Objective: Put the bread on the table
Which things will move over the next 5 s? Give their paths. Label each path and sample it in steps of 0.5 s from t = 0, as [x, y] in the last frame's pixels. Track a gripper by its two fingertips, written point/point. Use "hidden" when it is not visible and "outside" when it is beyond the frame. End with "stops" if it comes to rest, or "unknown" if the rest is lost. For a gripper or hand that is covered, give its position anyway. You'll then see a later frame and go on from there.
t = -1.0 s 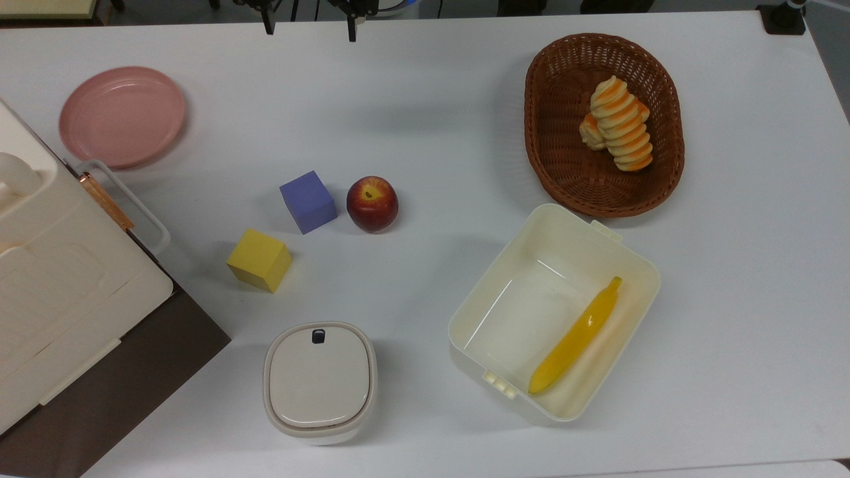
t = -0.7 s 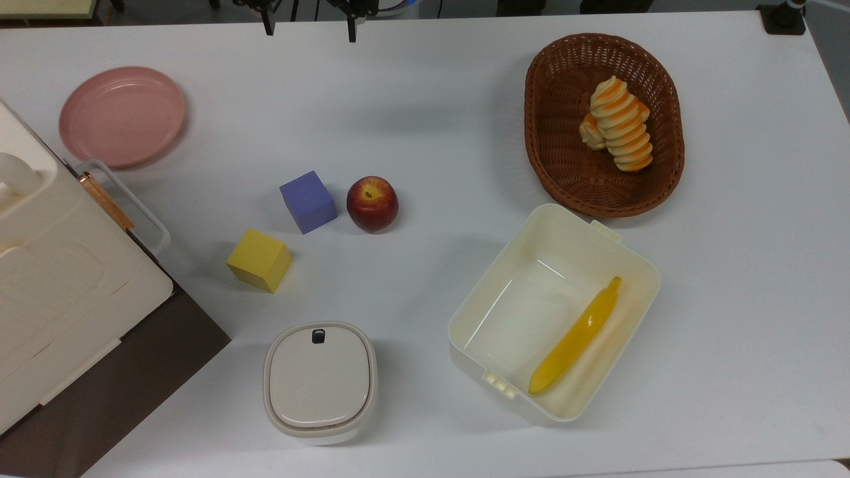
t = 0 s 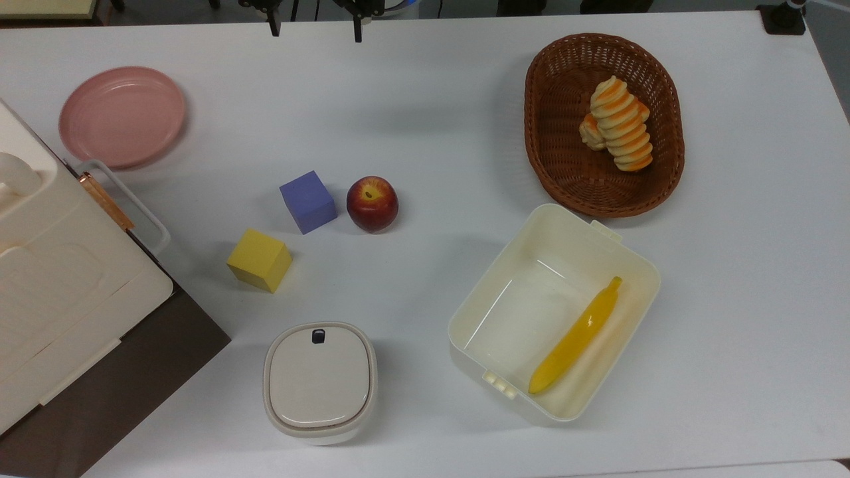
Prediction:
long ridged bread roll: [622, 123] [622, 123] [622, 123] [622, 123] [622, 123] [622, 123] [620, 125] [616, 120] [519, 132] [393, 148] [325, 122]
black two-finger gripper: [276, 36]/[359, 41] [313, 54]/[393, 54] [401, 73]/[475, 62] [504, 72]/[570, 54] [585, 91]/[646, 75] [594, 123]/[649, 106] [590, 118]/[636, 102] [587, 104]/[629, 89] [489, 114]/[533, 102] [360, 127]/[410, 120] [318, 125]/[389, 119]

